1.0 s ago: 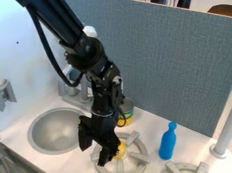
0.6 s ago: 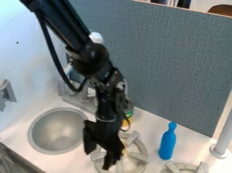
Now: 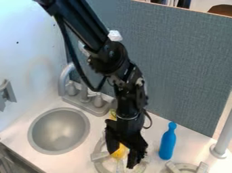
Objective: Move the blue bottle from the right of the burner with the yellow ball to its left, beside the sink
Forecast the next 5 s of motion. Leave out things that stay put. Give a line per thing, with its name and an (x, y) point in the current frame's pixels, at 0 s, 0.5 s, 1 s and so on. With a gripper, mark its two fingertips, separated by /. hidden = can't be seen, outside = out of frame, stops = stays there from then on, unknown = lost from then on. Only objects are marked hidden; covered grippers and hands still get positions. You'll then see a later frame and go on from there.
blue bottle: (168, 142) (168, 142) (168, 142) (168, 142) (168, 142) (167, 142) (164, 139) (161, 137) (145, 136) (110, 137) (74, 139)
black robot gripper: (112, 152)/(130, 167) (124, 143)/(143, 158) (138, 132)/(158, 147) (147, 128)/(168, 142) (153, 129)/(173, 143) (156, 129)/(175, 142) (153, 129)/(168, 139) (150, 128)/(162, 136) (135, 129)/(144, 134) (101, 131)/(111, 135) (67, 132)/(78, 135)

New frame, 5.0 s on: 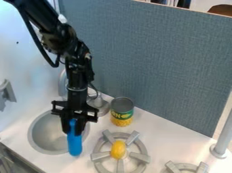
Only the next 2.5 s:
blue bottle: (74, 139) (73, 143) (74, 144) (75, 145) stops
black robot gripper: (67, 132)/(78, 135) (66, 136)/(77, 138) (65, 135)/(80, 138) (63, 133)/(83, 137) (66, 124)/(89, 129) (77, 106)/(97, 111)

